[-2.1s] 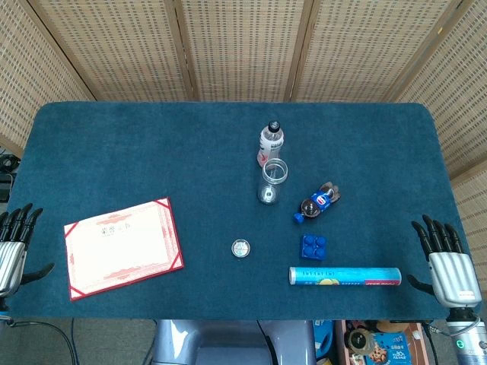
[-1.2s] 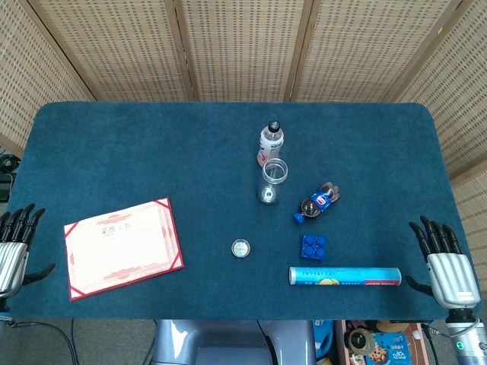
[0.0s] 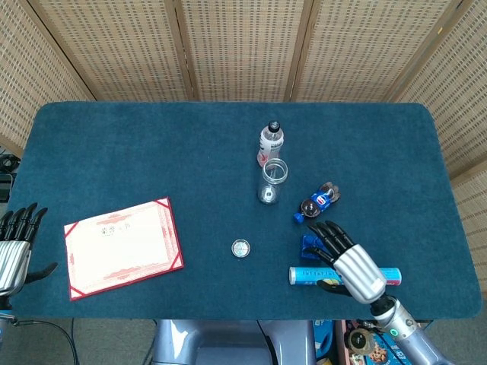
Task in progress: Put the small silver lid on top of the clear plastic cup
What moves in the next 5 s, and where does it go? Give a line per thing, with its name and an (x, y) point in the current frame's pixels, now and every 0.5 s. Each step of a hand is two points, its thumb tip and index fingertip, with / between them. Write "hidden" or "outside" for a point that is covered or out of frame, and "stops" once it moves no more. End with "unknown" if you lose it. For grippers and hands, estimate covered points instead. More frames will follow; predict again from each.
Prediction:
left robot hand: (57, 263)/(47, 208) (58, 263)/(49, 208) (61, 263)/(52, 208) (62, 263)/(54, 208) (65, 263)/(58, 208) (66, 263)/(60, 208) (66, 263)/(61, 208) stops
right robot hand: (317, 282)/(304, 249) (289, 281)/(275, 256) (267, 273)/(254, 250) (252, 266)/(243, 248) (245, 257)/(240, 246) (241, 257)/(236, 246) (240, 255)/(234, 245) (240, 254)/(234, 244) (239, 252)/(236, 246) stops

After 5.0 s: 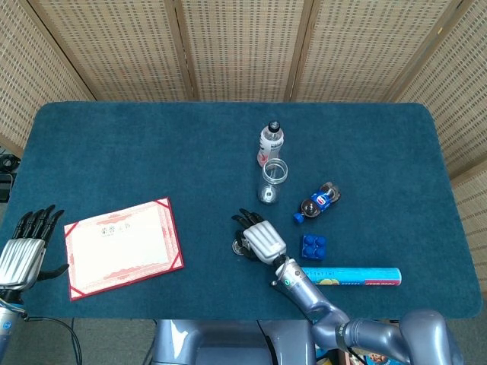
small silver lid: (241, 246) (243, 245) (256, 233) (265, 214) (267, 191) (267, 173) (274, 167) (279, 168) (278, 169) stops
left robot hand: (68, 264)/(64, 210) (68, 264)/(62, 209) (67, 264)/(62, 210) (65, 263)/(58, 208) (62, 262)/(53, 206) (60, 260)/(50, 204) (60, 259)/(51, 204) stops
right robot hand: (240, 249)/(240, 245) (245, 246)/(243, 243) (258, 235)/(257, 231) (268, 215)/(266, 211) (270, 191)/(268, 187) (269, 173)/(268, 169) (276, 166)/(274, 162) (282, 167)/(280, 164) (281, 169)/(280, 165) (279, 170)/(277, 166) (280, 178)/(275, 151)

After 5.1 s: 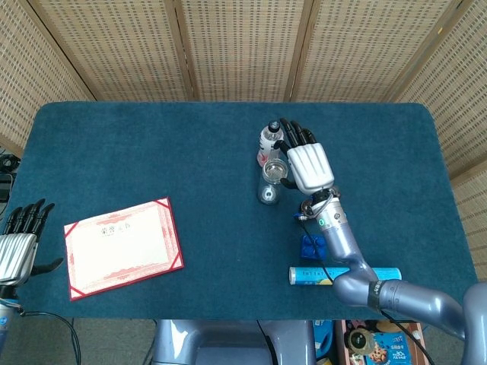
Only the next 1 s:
right robot hand: (281, 180)/(274, 147) (303, 181)/(296, 139) (347, 213)/(348, 161)

